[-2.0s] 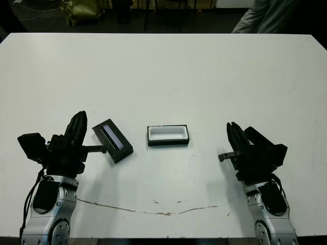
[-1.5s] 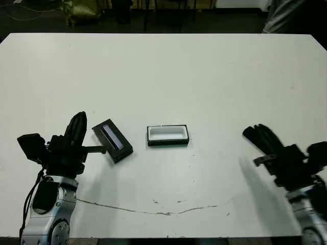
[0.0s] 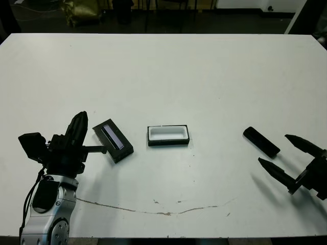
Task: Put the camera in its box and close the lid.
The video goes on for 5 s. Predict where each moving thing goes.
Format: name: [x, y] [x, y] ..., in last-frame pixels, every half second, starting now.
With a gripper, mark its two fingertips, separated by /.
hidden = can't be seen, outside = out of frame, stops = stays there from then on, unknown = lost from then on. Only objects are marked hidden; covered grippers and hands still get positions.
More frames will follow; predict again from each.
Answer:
small black camera: [261, 142] [260, 142] [259, 142] [258, 142] [255, 144] [244, 136] [231, 126] [219, 117] [187, 121] [170, 131] [170, 130]
right gripper: [258, 158]/[285, 135] [257, 155]/[280, 134] [255, 153]/[276, 132] [254, 150]/[271, 133] [253, 149]/[262, 140] [243, 142]/[251, 133] [231, 134]/[238, 123] [220, 126]/[225, 112] [191, 129]/[192, 114] [176, 137]/[174, 124] [175, 136]/[173, 123]

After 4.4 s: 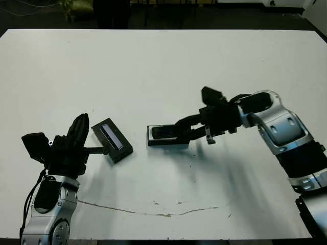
left gripper: [83, 114]/[87, 113] [84, 114]/[88, 113] [84, 115]/[88, 114] [84, 115]/[88, 115] [84, 116]/[87, 115] [84, 118]/[87, 117] stops
right gripper: [177, 137]/[175, 124] [175, 138]/[173, 125] [176, 132]/[174, 119] [178, 133]/[176, 120] [179, 137]/[177, 123] [176, 138]/[174, 125] [172, 138]/[170, 125] [170, 139]/[167, 122] [173, 142]/[167, 114] [178, 133]/[177, 104] [188, 108]/[201, 92]

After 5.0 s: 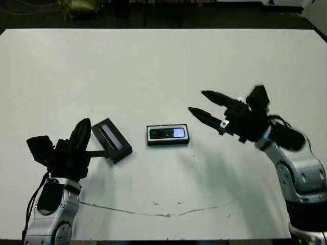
left gripper: [85, 118]/[89, 118] [77, 118]/[82, 117] [65, 116]/[69, 116] [68, 114]/[72, 115] [81, 113]/[84, 115] [85, 115]/[88, 117] [82, 118]/[85, 120] [82, 126]/[85, 129] [85, 134]/[88, 137] [86, 136]/[89, 139] [90, 134]/[93, 137]
right gripper: [188, 108]/[201, 92] [208, 117]/[213, 114] [217, 120]/[220, 118] [218, 121]/[223, 119] [219, 120]/[223, 118] [220, 119]/[224, 116] [220, 119]/[224, 116] [221, 119]/[225, 116] stops

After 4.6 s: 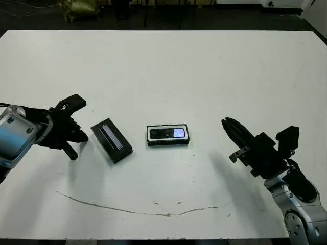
black box lid: [112, 141] [113, 140] [115, 139] [117, 137] [119, 136] [121, 135] [126, 133] [130, 133] [133, 132] stops
left gripper: [86, 136]/[89, 139] [91, 134]/[94, 136] [95, 131]/[98, 134] [99, 128]/[102, 130] [103, 121]/[106, 124] [107, 118]/[110, 121] [114, 120]/[117, 122] [121, 120]/[124, 123] [121, 118]/[126, 121] [107, 109]/[124, 118] [94, 101]/[122, 115]
right gripper: [222, 120]/[226, 118] [222, 121]/[226, 118] [222, 121]/[226, 118] [221, 122]/[226, 119] [221, 122]/[225, 119] [221, 123]/[225, 121] [220, 124]/[225, 121] [220, 125]/[224, 122] [219, 126]/[224, 123] [218, 128]/[222, 125] [217, 130]/[221, 127]

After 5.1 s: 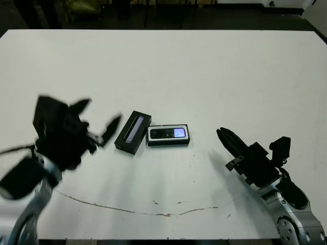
left gripper: [91, 99]/[122, 114] [107, 129]/[143, 144] [113, 141]/[150, 152] [110, 140]/[147, 148] [108, 136]/[145, 147] [108, 133]/[143, 146] [109, 135]/[144, 149] [112, 135]/[145, 149] [113, 136]/[146, 148] [113, 137]/[146, 147] [110, 136]/[143, 142]
right gripper: [217, 130]/[221, 128] [215, 133]/[219, 131] [215, 135]/[219, 133] [214, 136]/[218, 134] [213, 136]/[217, 134] stops

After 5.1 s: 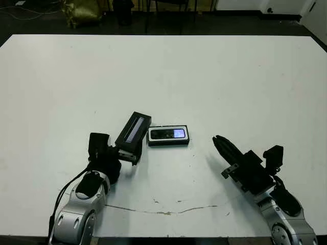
black box lid: [133, 132] [129, 128] [133, 131] [135, 117] [137, 104] [151, 121] [159, 126] [162, 127] [166, 128] [168, 129] [169, 129]
left gripper: [109, 136]/[142, 140] [113, 135]/[136, 139] [116, 135]/[138, 144] [116, 115]/[133, 130] [115, 94]/[127, 116] [132, 109]/[139, 131] [139, 115]/[147, 136] [143, 115]/[151, 136] [147, 115]/[154, 136] [149, 118]/[155, 138] [150, 119]/[156, 139]
right gripper: [213, 138]/[217, 135] [213, 138]/[217, 135] [213, 138]/[217, 135] [214, 138]/[218, 135] [215, 138]/[219, 135] [219, 135]/[223, 132] [219, 134]/[223, 132] [219, 136]/[223, 134] stops

